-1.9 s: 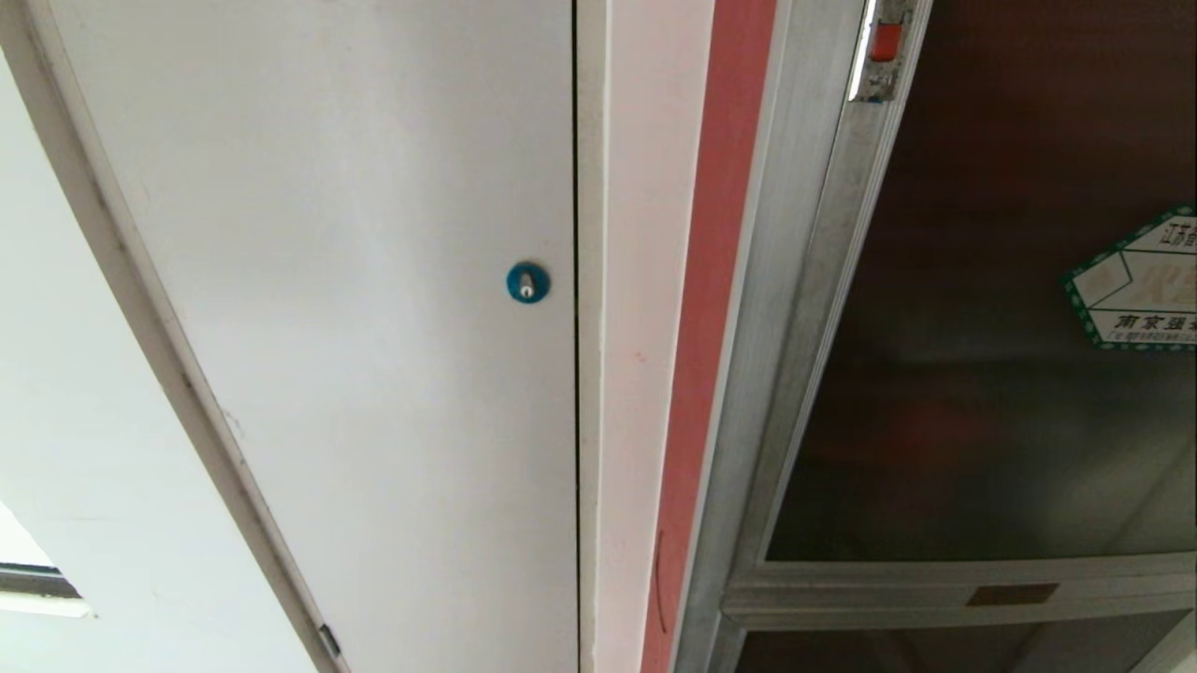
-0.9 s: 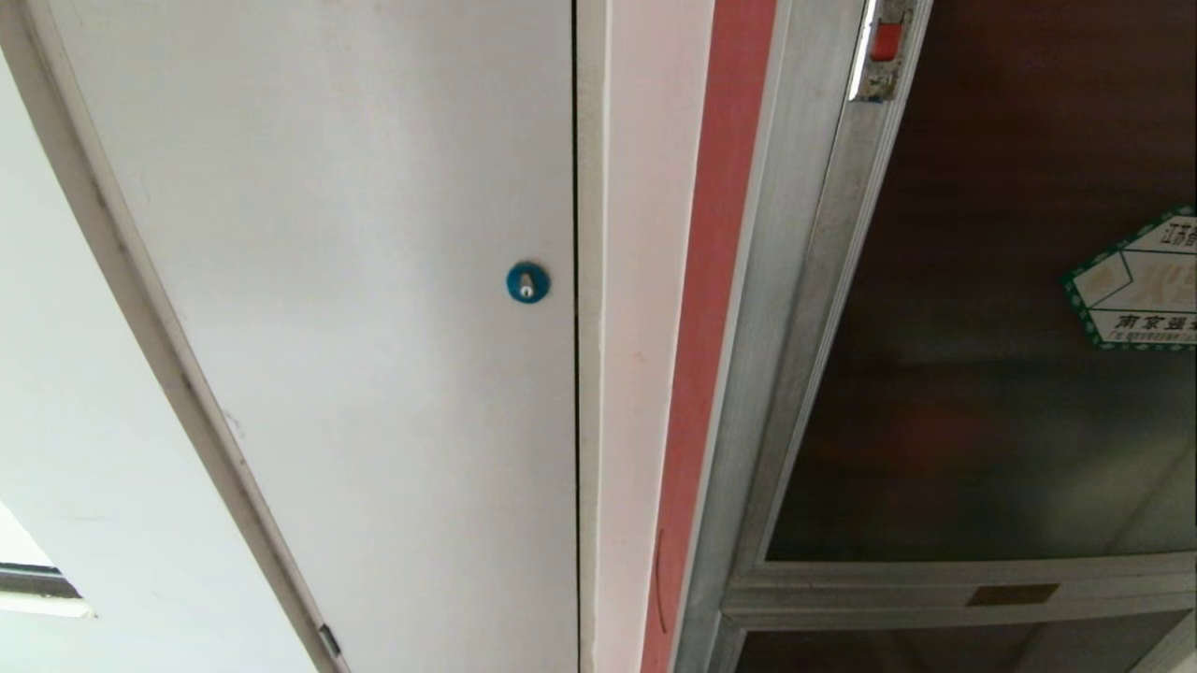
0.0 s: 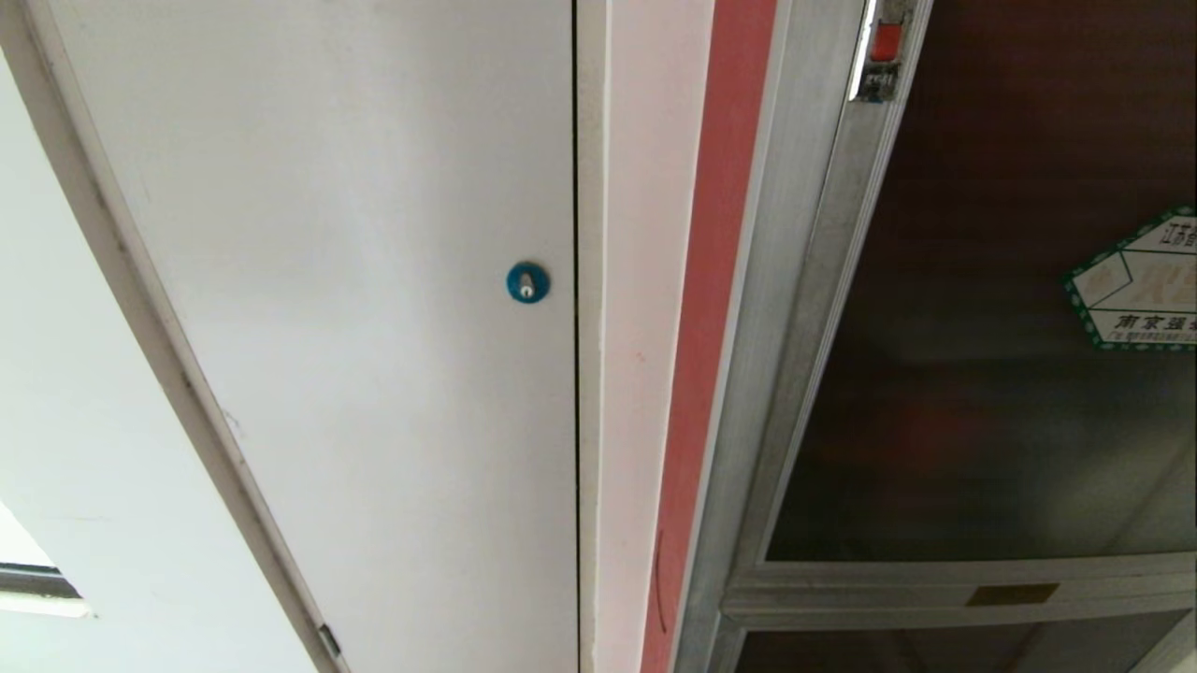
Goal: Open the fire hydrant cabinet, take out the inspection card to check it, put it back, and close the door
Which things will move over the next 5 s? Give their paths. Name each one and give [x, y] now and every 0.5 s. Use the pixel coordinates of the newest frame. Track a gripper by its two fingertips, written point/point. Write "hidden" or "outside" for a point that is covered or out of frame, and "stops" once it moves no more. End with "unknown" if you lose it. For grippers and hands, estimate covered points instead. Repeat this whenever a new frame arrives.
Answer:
right gripper: outside outside [1009, 30]/[1006, 49] [914, 29]/[911, 45] [886, 31]/[884, 44] [891, 41]/[889, 54] [905, 57]/[903, 71] [961, 88]/[957, 110] [973, 58]/[972, 75] [955, 17]/[958, 26] [913, 5]/[934, 0]

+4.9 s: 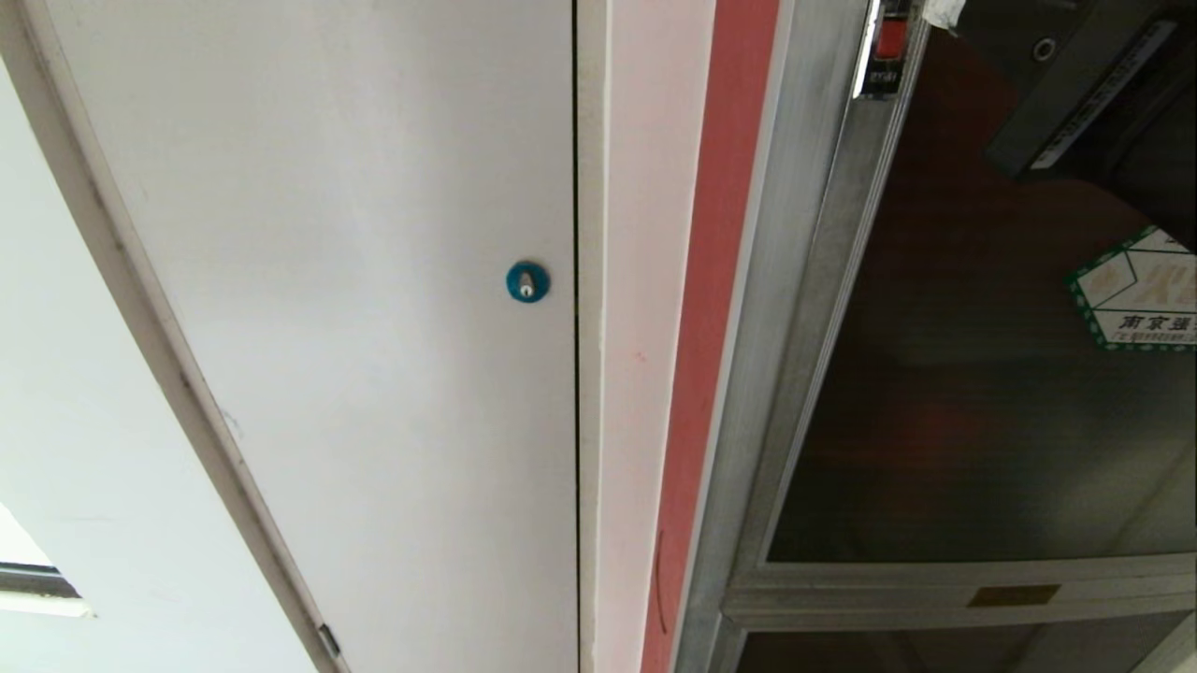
metal-framed glass cabinet door: [1004, 299] [1004, 299] [1004, 299] [1004, 299] [1004, 299] [1006, 300] [1015, 308] [1028, 321] stops
right gripper: [928, 4]/[937, 0] [874, 7]/[925, 0] [832, 6]/[916, 0] [843, 0]/[920, 0] [871, 0]/[916, 0] [884, 0]/[900, 0] [908, 0]/[923, 0] [945, 0]/[964, 0] [938, 7]/[1011, 0] [910, 23]/[1050, 12] [955, 72]/[1105, 61]

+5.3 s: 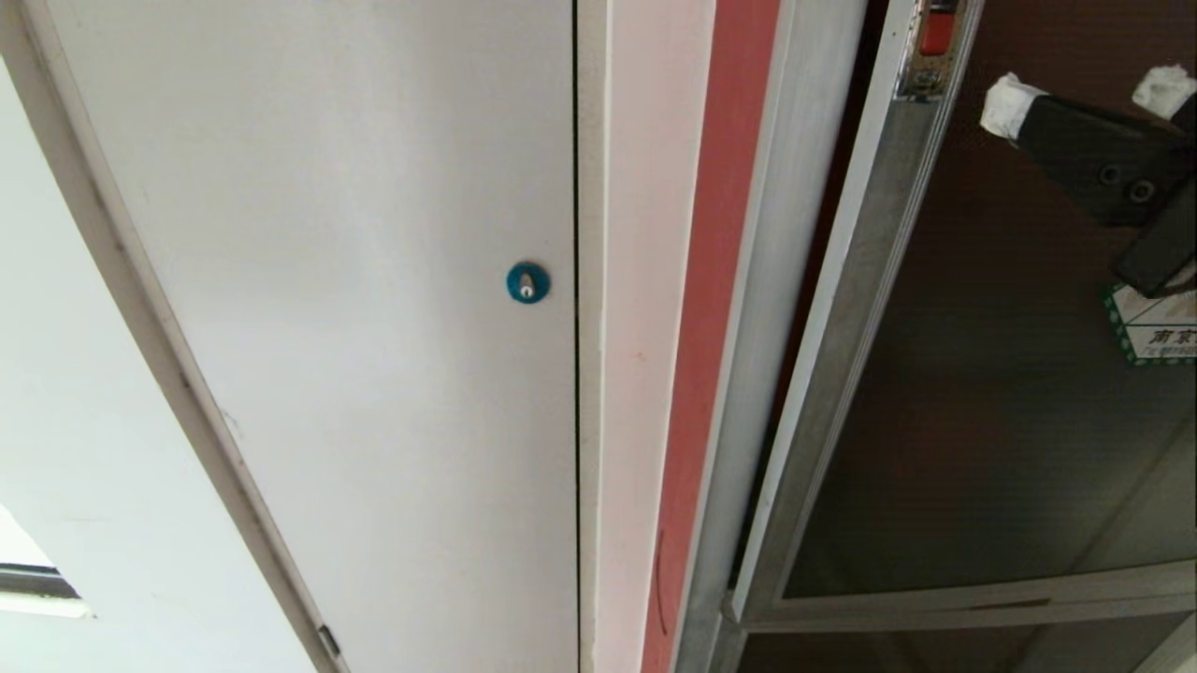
right gripper: [989, 99]/[1143, 86] [1152, 73]/[1195, 75] outside outside outside outside outside outside outside outside outside

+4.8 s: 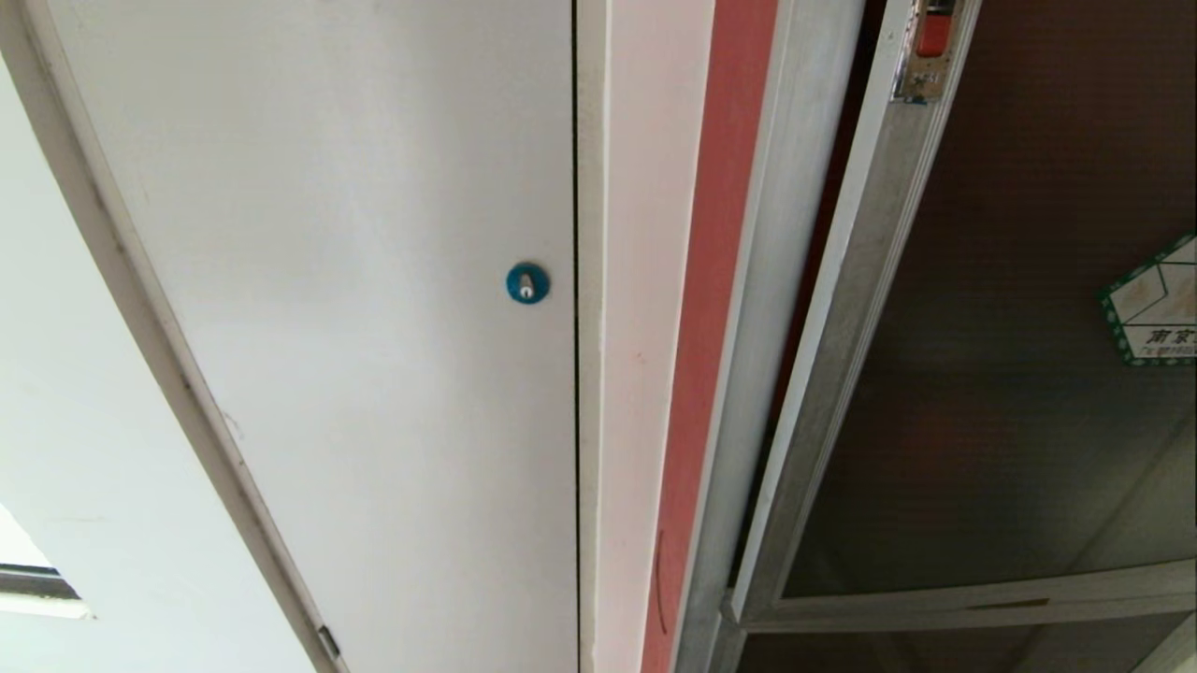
left gripper: outside outside [202, 368]/[195, 350] [323, 353]/[317, 335] [451, 333]/[446, 317] [515, 320]/[510, 306] [590, 310]/[586, 297] [676, 301]/[672, 290] [762, 293]/[757, 283] [789, 281]/[785, 272] [791, 271]/[786, 261]

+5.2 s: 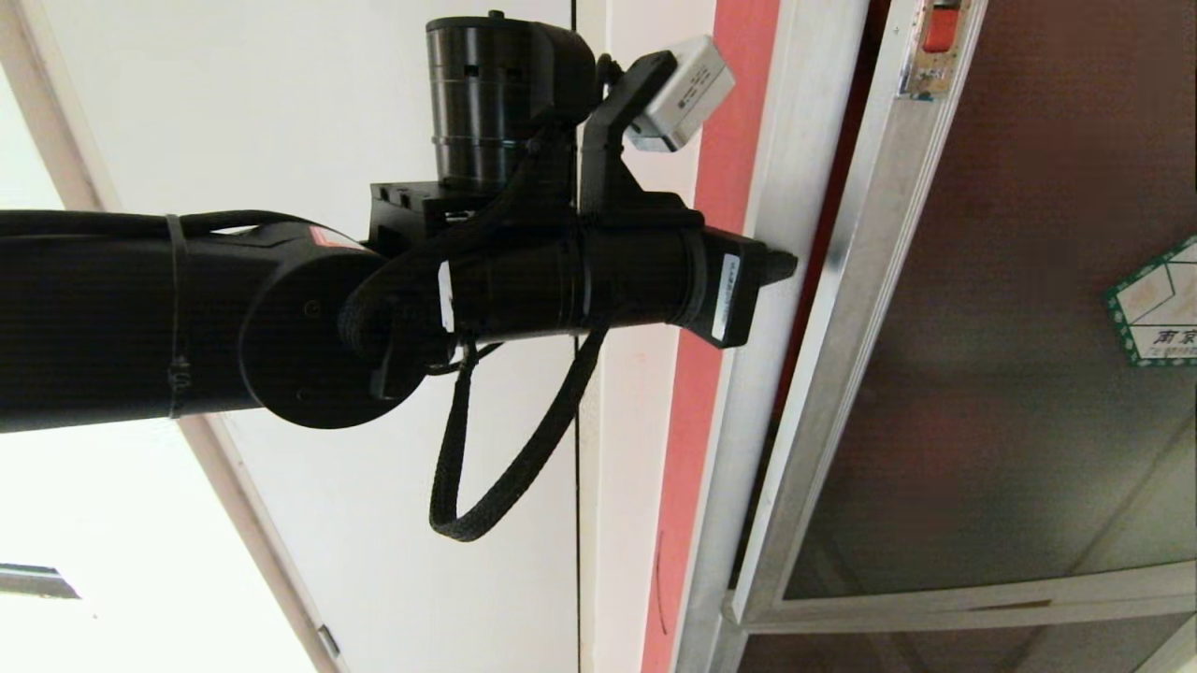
metal-framed glass cabinet door: [1023, 322] [1023, 322] [1035, 346] [1049, 377] [1064, 407] [1112, 511] [1145, 602] hidden hidden hidden hidden
left gripper: [795, 267]/[789, 258] [815, 274]/[810, 264] [854, 286]/[848, 276] [898, 299]/[892, 288] [942, 312]/[935, 301] [1087, 389]/[1079, 376] [1195, 458]/[1195, 445] outside outside outside [977, 468]/[975, 455]

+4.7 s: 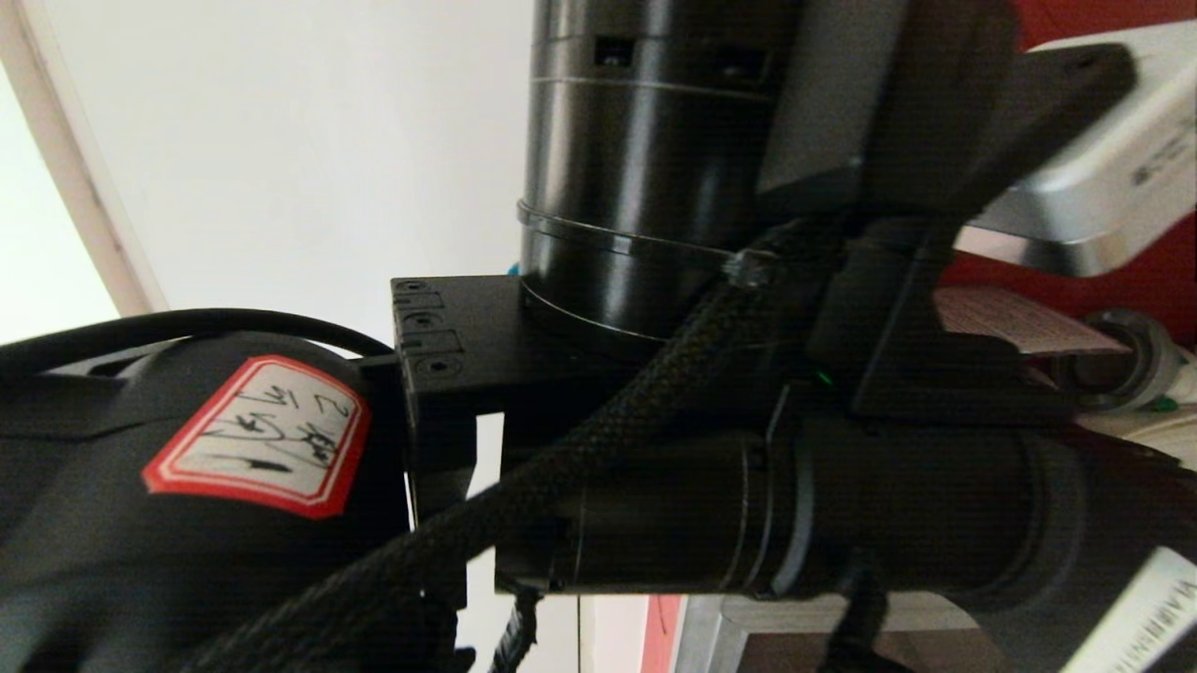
left gripper: [1195, 527]/[1195, 512] [786, 417]/[781, 405] [489, 386]/[486, 375] [237, 415]/[229, 401] outside outside outside outside outside outside outside

